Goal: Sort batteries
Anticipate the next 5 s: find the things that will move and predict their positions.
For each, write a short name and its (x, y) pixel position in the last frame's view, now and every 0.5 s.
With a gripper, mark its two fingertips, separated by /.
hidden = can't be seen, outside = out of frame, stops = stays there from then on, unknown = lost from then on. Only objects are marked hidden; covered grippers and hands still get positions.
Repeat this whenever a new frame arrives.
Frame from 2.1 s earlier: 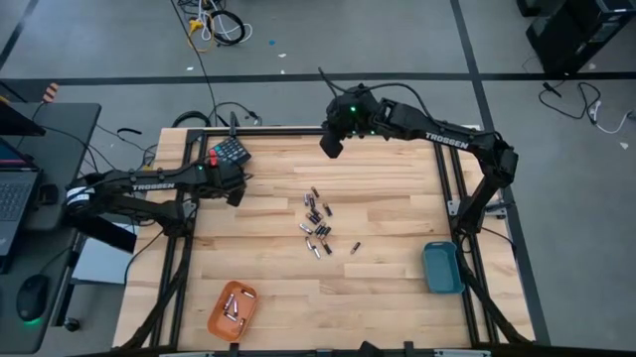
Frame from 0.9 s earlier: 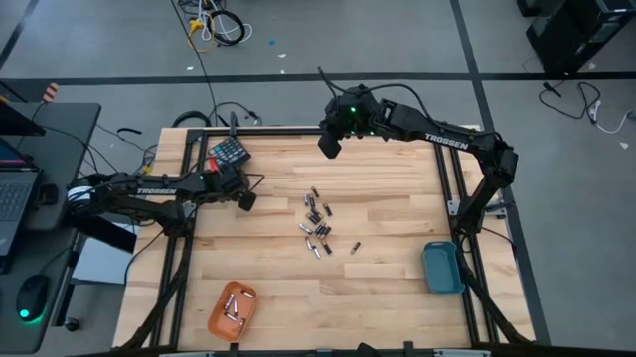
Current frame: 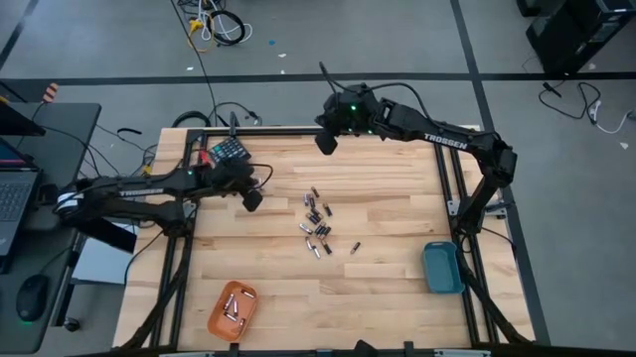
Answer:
silver battery: (259, 182) (272, 182) hidden hidden hidden hidden hidden hidden (271, 196) stops
robot's left gripper: (258, 182)/(258, 182) (251, 165)/(251, 165) (234, 156)/(234, 156) (235, 158)/(235, 158) (235, 159)/(235, 159) (235, 160)/(235, 160) (238, 162)/(238, 162) (247, 187)/(247, 187) (259, 196)/(259, 202) (266, 196)/(265, 206) (269, 195)/(268, 203)
robot's right gripper: (315, 121)/(316, 120) (309, 117)/(310, 116) (296, 158)/(297, 157) (296, 175)/(300, 171) (310, 177)/(317, 172) (315, 177)/(322, 171) (318, 179)/(320, 177) (302, 173)/(303, 172) (273, 207)/(274, 205) stops

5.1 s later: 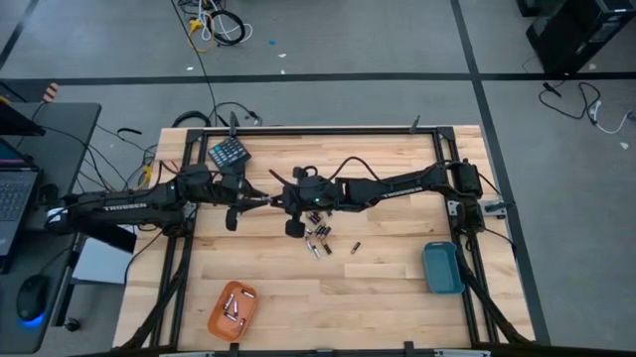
silver battery: (269, 200) (270, 200) (268, 220) (253, 252) (238, 285) (230, 302) (236, 310) (240, 312) stops
robot's left gripper: (268, 196)/(268, 201) (268, 197)/(268, 198) (267, 219)/(267, 220) (261, 259)/(260, 260) (231, 290)/(231, 291) (231, 292)/(232, 299) (239, 285)/(239, 293) (250, 241)/(252, 248) (244, 227)/(246, 233) (250, 233)/(252, 240) (251, 233)/(252, 240)
robot's right gripper: (271, 206)/(272, 204) (272, 208)/(272, 203) (294, 207)/(295, 200) (308, 213)/(309, 206) (313, 222)/(314, 216) (307, 223)/(308, 216) (310, 223)/(311, 217) (314, 216)/(316, 210) (305, 219)/(307, 213) (303, 233)/(304, 226) (307, 231)/(309, 225)

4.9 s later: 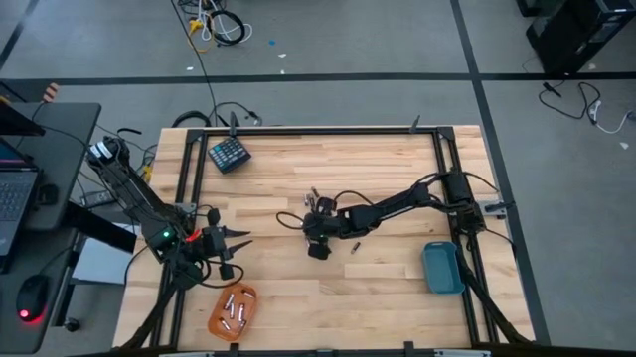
silver battery: (305, 228) (305, 228) (305, 228) (305, 228) (302, 226) (286, 232) (281, 239) (281, 241) (279, 243) (259, 269) (230, 304)
robot's left gripper: (251, 233)/(252, 240) (251, 233)/(252, 240) (251, 233)/(253, 240) (251, 234)/(253, 241) (253, 237)/(254, 244) (265, 233)/(268, 242) (278, 233)/(280, 243) (279, 235)/(280, 243) (279, 238)/(280, 240) (265, 268)/(265, 270) (227, 307)/(227, 309)
robot's right gripper: (308, 231)/(309, 225) (310, 231)/(311, 225) (310, 232)/(311, 224) (310, 231)/(311, 229) (306, 229)/(306, 227) (289, 237)/(289, 235) (285, 242)/(285, 240) (285, 242)/(285, 240) (285, 242)/(285, 239) (301, 244)/(301, 238) (308, 243)/(308, 237)

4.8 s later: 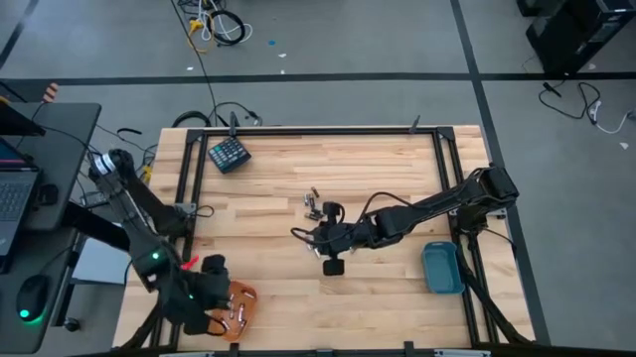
silver battery: (308, 243) (308, 243) (308, 243) (308, 243) hidden hidden hidden hidden hidden hidden (268, 260)
robot's left gripper: (230, 302)/(230, 304) (232, 304)/(231, 307) (232, 302)/(231, 309) (238, 297)/(237, 304) (251, 269)/(251, 276) (255, 251)/(255, 258) (252, 246)/(254, 253) (252, 245)/(254, 252) (253, 245)/(255, 252) (258, 251)/(260, 258) (269, 252)/(270, 259)
robot's right gripper: (308, 243)/(308, 237) (307, 242)/(307, 236) (307, 242)/(307, 236) (311, 243)/(311, 236) (303, 240)/(305, 232) (307, 245)/(309, 237) (305, 246)/(308, 238) (306, 247)/(308, 239) (307, 249)/(308, 242) (305, 245)/(305, 245) (295, 252)/(295, 252)

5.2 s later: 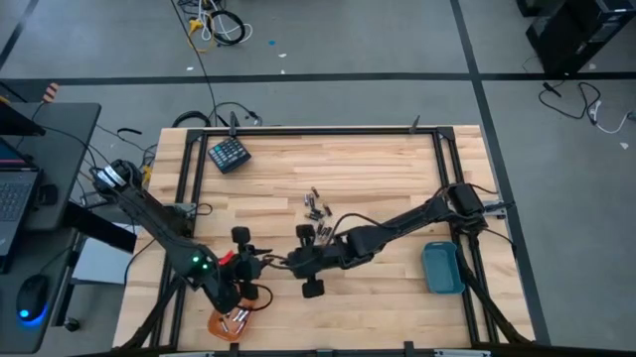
silver battery: (268, 260) (266, 262) (266, 247) hidden hidden hidden hidden hidden (312, 289) hidden hidden
robot's left gripper: (273, 250)/(273, 257) (277, 256)/(277, 263) (274, 250)/(274, 257) (267, 239)/(269, 246) (267, 239)/(268, 246) (267, 239)/(268, 247) (269, 259)/(270, 266) (265, 275)/(265, 283) (261, 270)/(261, 278) stops
robot's right gripper: (286, 262)/(286, 262) (280, 263)/(280, 263) (280, 254)/(280, 254) (291, 226)/(293, 223) (298, 224)/(301, 218) (301, 229)/(301, 229) (296, 235)/(296, 235) (294, 236)/(294, 235) (306, 264)/(306, 264) (334, 270)/(334, 270) (341, 270)/(344, 262)

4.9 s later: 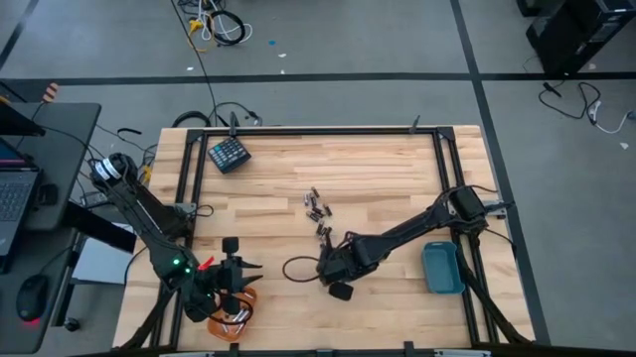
silver battery: hidden hidden hidden hidden (293, 259) (293, 259) (292, 260) (292, 260) (286, 269) (256, 302) (229, 306)
robot's left gripper: (262, 267)/(263, 275) (262, 268)/(262, 276) (264, 268)/(264, 276) (273, 265)/(273, 272) (281, 261)/(282, 269) (293, 258)/(293, 266) (295, 256)/(295, 264) (295, 259)/(295, 262) (294, 263)/(294, 263) (253, 306)/(253, 306) (232, 293)/(232, 294)
robot's right gripper: (340, 272)/(342, 265) (345, 267)/(349, 258) (346, 261)/(346, 260) (334, 259)/(334, 259) (302, 262)/(302, 262) (297, 263)/(297, 263) (296, 263)/(296, 263) (296, 263)/(296, 263) (297, 266)/(297, 262) (304, 258)/(305, 251) (303, 255)/(304, 248)

